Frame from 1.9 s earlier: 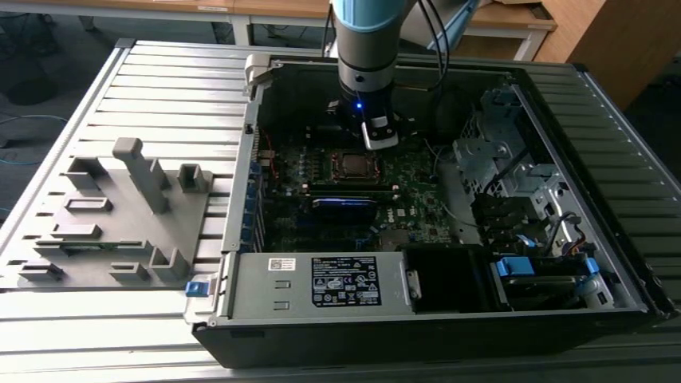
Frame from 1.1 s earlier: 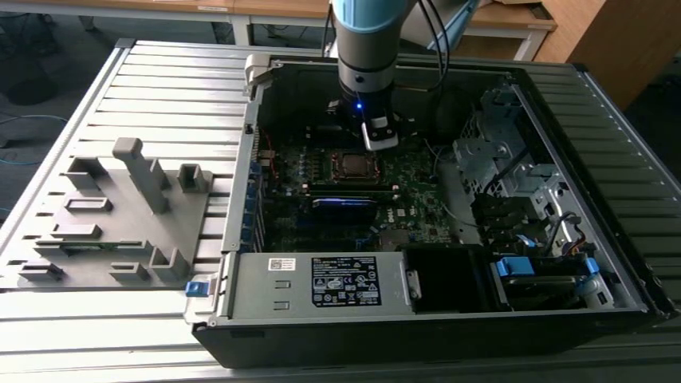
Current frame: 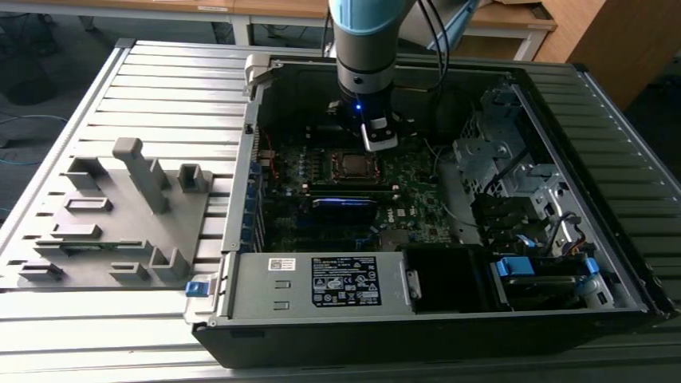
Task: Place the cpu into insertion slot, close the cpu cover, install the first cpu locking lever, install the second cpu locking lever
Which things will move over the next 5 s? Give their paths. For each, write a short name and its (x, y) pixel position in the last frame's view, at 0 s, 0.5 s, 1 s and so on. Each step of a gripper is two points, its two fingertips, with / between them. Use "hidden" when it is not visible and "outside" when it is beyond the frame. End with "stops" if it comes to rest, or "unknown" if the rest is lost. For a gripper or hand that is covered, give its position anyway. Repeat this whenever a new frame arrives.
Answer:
gripper: (367, 143)/(367, 143) (364, 143)/(364, 143) (363, 144)/(363, 143) (363, 144)/(363, 144) (363, 143)/(363, 142) (364, 139)/(364, 139) (364, 136)/(364, 136) (365, 134)/(364, 134) stops

